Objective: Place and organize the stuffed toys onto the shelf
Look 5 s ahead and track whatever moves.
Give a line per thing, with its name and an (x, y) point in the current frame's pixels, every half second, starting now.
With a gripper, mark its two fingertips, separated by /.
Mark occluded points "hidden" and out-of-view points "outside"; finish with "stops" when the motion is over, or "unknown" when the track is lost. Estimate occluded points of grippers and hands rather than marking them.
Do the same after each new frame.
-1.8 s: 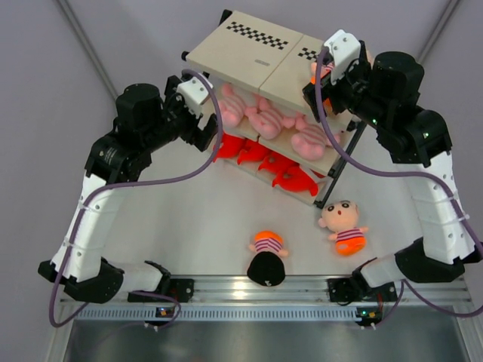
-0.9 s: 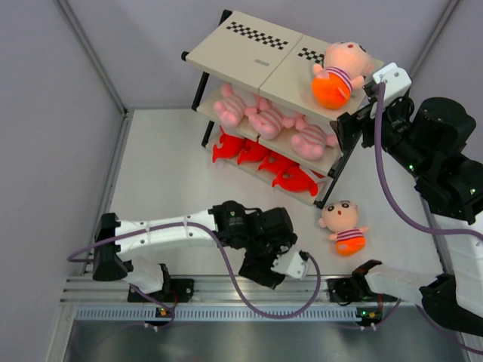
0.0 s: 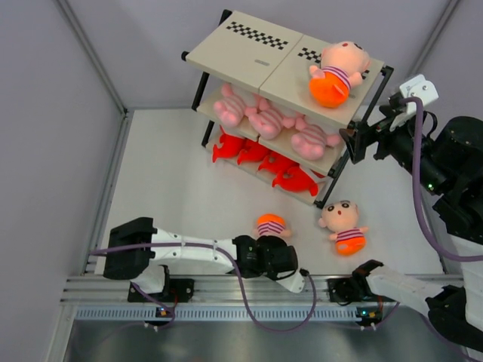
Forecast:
boy doll with orange shorts: (272, 241) (278, 197) (273, 215) (271, 222) (272, 217) (267, 175) (271, 105) (264, 75) (259, 63) (260, 48) (264, 45)
robot's left gripper: (266, 254)/(266, 254) (264, 199)/(264, 199) (250, 217)/(250, 217) (252, 217)/(252, 217) (254, 215)/(254, 215) (237, 140)/(245, 176) (184, 96)/(205, 128) (236, 94)/(252, 132) (244, 102)/(244, 102) (258, 90)/(259, 90) (252, 82)/(252, 83)
robot's right gripper: (340, 128)/(378, 106) (321, 150)/(347, 118) (312, 185)/(323, 145) (299, 211)/(300, 175) (291, 221)/(288, 189) (279, 188)/(279, 187) (271, 126)/(271, 126) (252, 99)/(253, 99) (253, 96)/(255, 97) (304, 93)/(317, 94) (355, 63)/(377, 61)

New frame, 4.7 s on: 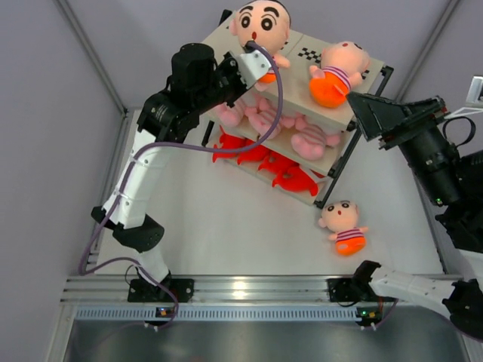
boy doll with orange shorts: (260, 40) (268, 49) (261, 48) (253, 52) (267, 41) (274, 39) (279, 45) (288, 48) (296, 51) stops
robot's left gripper: (250, 77)/(250, 77) (253, 85)/(253, 86) (251, 87)/(251, 88) (254, 93)/(255, 93) (228, 69)/(249, 102) (198, 77)/(224, 109) (198, 78)/(224, 110) (198, 79)/(224, 111) (192, 102)/(216, 131) (179, 121)/(204, 149) (177, 130)/(202, 158)
robot's right gripper: (348, 92)/(361, 93) (299, 39)/(335, 23) (258, 57)/(290, 29) (259, 48)/(265, 42) (287, 27)/(288, 26) (287, 28)/(288, 28) (287, 32)/(303, 33) (285, 24)/(317, 20) (389, 53)/(431, 60) (370, 162)/(394, 176) (346, 202)/(364, 217)

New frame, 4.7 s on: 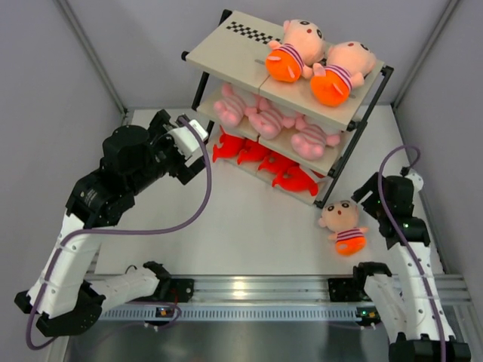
boy doll with orange shorts: (343, 227) (341, 228) (333, 208) (279, 184) (238, 140) (213, 103) (207, 86) (204, 75) (225, 63) (234, 53) (237, 45)
robot's left gripper: (177, 129)/(201, 157) (179, 131)/(203, 159) (204, 152)/(220, 182) (215, 147)/(227, 181) (193, 126)/(210, 164) (188, 103)/(209, 136) (187, 105)/(210, 140) (203, 105)/(211, 118) (201, 91)/(201, 91) (206, 60)/(206, 60) (210, 48)/(210, 48)
robot's right gripper: (357, 192)/(375, 207) (345, 214)/(348, 216) (340, 198)/(341, 199) (281, 178)/(282, 178) (240, 122)/(241, 122) (223, 90)/(223, 90) (229, 58)/(229, 59) (215, 61)/(215, 62) (231, 61)/(235, 67) (266, 36)/(279, 52) (278, 46)/(294, 56)

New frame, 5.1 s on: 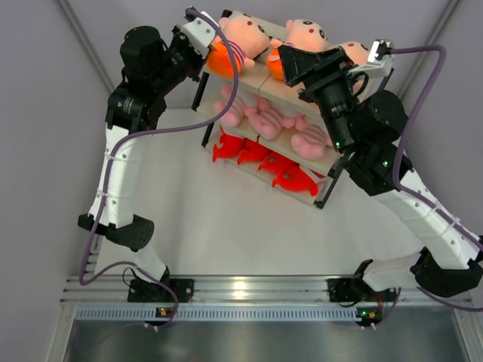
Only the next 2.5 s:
boy doll with orange shorts: (237, 44) (246, 37) (252, 34) stops
robot's left gripper: (210, 45)/(210, 45) (221, 45)/(221, 45) (219, 43)/(221, 45) (175, 30)/(204, 48) (138, 119)/(169, 133) (155, 182)/(180, 193)
robot's right gripper: (282, 46)/(298, 56) (303, 61)/(320, 69) (357, 65)/(383, 75) (418, 76)/(458, 97) (409, 111)/(445, 127) (383, 161)/(411, 177)

